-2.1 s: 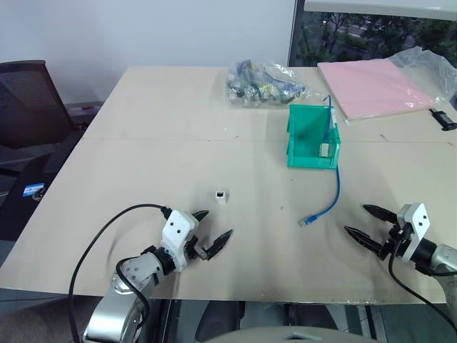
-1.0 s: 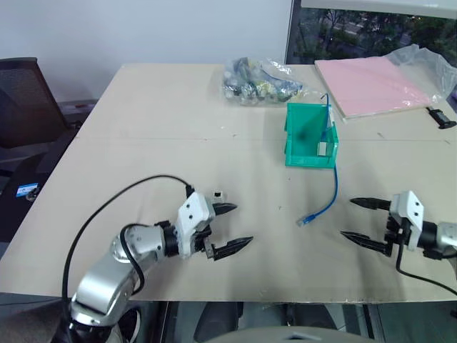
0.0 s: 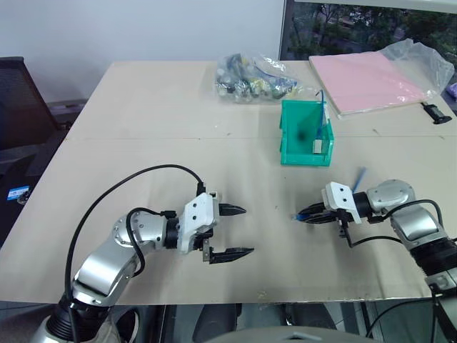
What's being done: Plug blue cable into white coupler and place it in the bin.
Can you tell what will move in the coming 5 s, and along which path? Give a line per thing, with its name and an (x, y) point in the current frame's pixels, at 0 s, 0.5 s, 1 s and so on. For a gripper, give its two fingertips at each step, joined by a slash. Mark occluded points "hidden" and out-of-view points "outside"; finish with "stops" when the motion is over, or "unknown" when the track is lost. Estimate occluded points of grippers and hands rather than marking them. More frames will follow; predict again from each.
blue network cable: (336, 200) (312, 189) (310, 192) (310, 191) (311, 189) (326, 178) (342, 167) (352, 159) (361, 156) stops
left gripper: (247, 211)/(255, 249) (238, 199)/(248, 234) (253, 167)/(262, 198) (272, 176)/(271, 200) (272, 188)/(271, 191) (287, 180)/(287, 184) (302, 173)/(302, 177) (286, 153)/(291, 164) (231, 153)/(249, 170) (200, 189)/(226, 199) (207, 190)/(231, 198)
right gripper: (297, 214)/(298, 220) (273, 181)/(271, 192) (314, 175)/(300, 201) (338, 192)/(318, 218) (343, 194)/(323, 220) (328, 180)/(315, 197) (314, 165)/(307, 173) (313, 155)/(309, 160) (321, 152)/(318, 156) stops

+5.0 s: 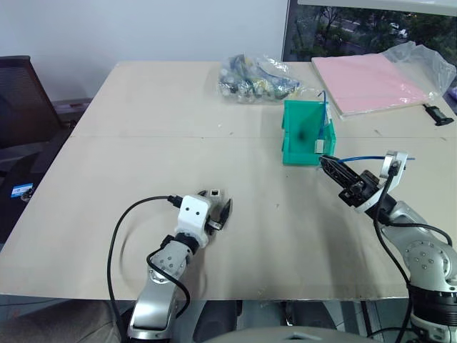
blue network cable: (364, 157) (360, 157) (341, 157) (330, 160) (321, 162) (318, 157) (315, 152) (311, 153) (313, 156) (306, 129) (299, 102)
white coupler: (216, 195) (223, 185) (254, 187) (272, 193) (286, 198) (284, 198) (283, 199) (282, 200) (281, 201) (283, 176) (286, 152)
left gripper: (207, 190)/(231, 198) (219, 184)/(231, 184) (252, 184)/(261, 190) (272, 190)/(277, 198) (288, 194)/(291, 204) (287, 195)/(289, 204) (286, 195)/(287, 205) (285, 196)/(287, 205) (283, 197)/(286, 206) (270, 165)/(281, 177) (257, 133)/(276, 149)
right gripper: (322, 154)/(319, 159) (317, 156)/(314, 161) (298, 165)/(295, 170) (289, 175)/(287, 181) (281, 182)/(280, 189) (278, 183)/(278, 189) (276, 183)/(277, 191) (275, 186)/(276, 193) (273, 186)/(275, 194) (284, 152)/(284, 158) (295, 118)/(293, 123)

